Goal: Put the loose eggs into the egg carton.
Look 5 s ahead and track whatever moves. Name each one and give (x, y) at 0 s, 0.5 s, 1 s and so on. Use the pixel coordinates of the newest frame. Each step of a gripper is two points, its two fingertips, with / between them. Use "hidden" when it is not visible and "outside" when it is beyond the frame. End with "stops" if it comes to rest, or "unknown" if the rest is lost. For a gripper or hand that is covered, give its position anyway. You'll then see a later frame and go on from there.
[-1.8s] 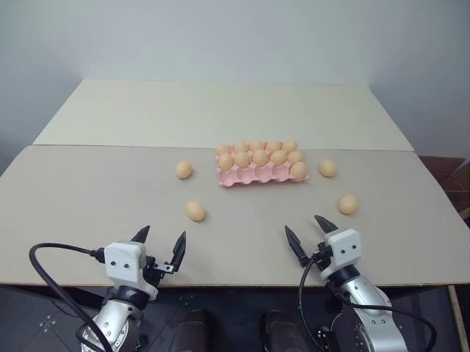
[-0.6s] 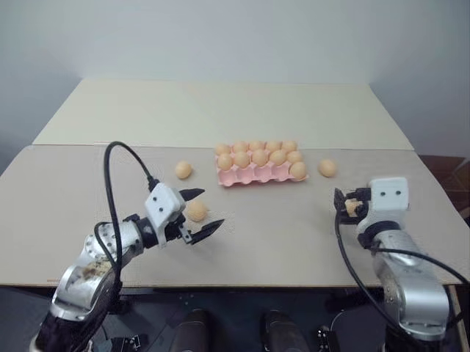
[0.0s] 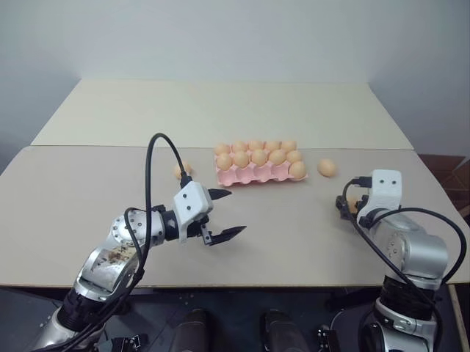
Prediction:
brown egg: (351, 204) (352, 202) (315, 175) (280, 167) (281, 170) stops
brown egg: (328, 168) (328, 168) (328, 168) (328, 168) (328, 168) hidden (328, 168) (328, 168) (328, 167) (328, 166) (325, 158)
left gripper: (232, 192)/(247, 227) (229, 195)/(245, 229) (202, 196)/(223, 223) (199, 191)/(223, 216) (202, 190)/(226, 215) (203, 190)/(227, 216) (216, 188)/(240, 216) (233, 187)/(254, 217) (238, 188)/(258, 218) (237, 188)/(256, 219) (228, 192)/(248, 222)
right gripper: (338, 197)/(365, 195) (342, 199)/(363, 196) (305, 177)/(325, 169) (269, 171)/(289, 162) (272, 171)/(290, 164) (276, 160)/(303, 153) (292, 170)/(323, 164) (310, 165)/(339, 161) (315, 157)/(341, 152) (314, 160)/(338, 153) (315, 158)/(335, 151)

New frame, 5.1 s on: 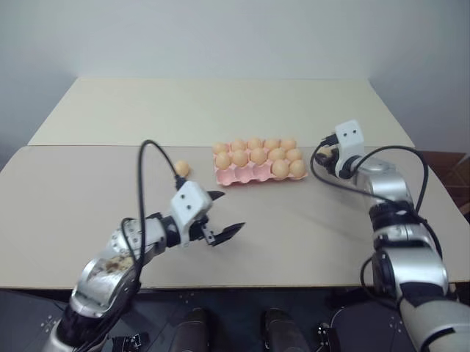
brown egg: (325, 155) (262, 162) (261, 168) (263, 170) (265, 171) stops
brown egg: hidden (196, 211) (196, 211) (196, 211) (196, 211) (196, 211) (196, 211) (198, 211) (195, 207) (210, 180) (239, 163)
left gripper: (225, 193)/(245, 223) (200, 201)/(222, 228) (202, 200)/(224, 228) (202, 200)/(225, 227) (196, 201)/(220, 225) (191, 201)/(216, 219) (185, 200)/(212, 214) (185, 201)/(213, 211) (185, 200)/(210, 206) (200, 175)/(223, 181) (230, 159)/(251, 167)
right gripper: (315, 156)/(335, 150) (252, 163)/(272, 155) (250, 167)/(270, 160) (249, 159)/(275, 149) (258, 176)/(286, 157) (264, 211)/(286, 186) (269, 247)/(286, 215) (268, 258)/(284, 224) (267, 254)/(282, 219) (265, 247)/(281, 212) (260, 242)/(277, 208)

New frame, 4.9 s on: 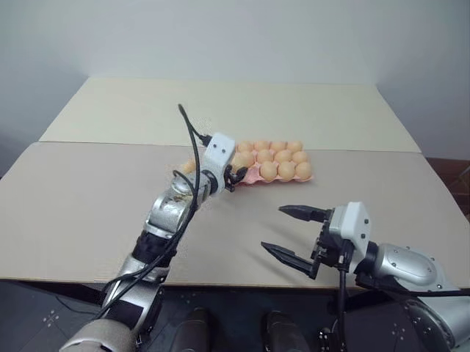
brown egg: (236, 163) (251, 166) (252, 172) stops
brown egg: (187, 169) (187, 169) (187, 169) (187, 169) (187, 169) hidden (188, 168) (191, 163) (211, 163) (230, 169) (230, 173)
left gripper: (227, 158)/(248, 167) (243, 160)/(263, 169) (245, 163)/(268, 174) (227, 156)/(255, 167) (205, 156)/(236, 167) (180, 161)/(210, 172) (175, 157)/(197, 166) (181, 154)/(202, 161) (203, 156)/(224, 163) (222, 162)/(241, 170) (214, 167)/(236, 175)
right gripper: (261, 242)/(278, 208) (256, 242)/(274, 208) (256, 241)/(275, 208) (256, 234)/(276, 202) (259, 224)/(282, 196) (255, 212)/(281, 189) (239, 208)/(264, 182) (243, 207)/(268, 182) (251, 214)/(275, 188) (255, 219)/(279, 193) (257, 214)/(282, 189)

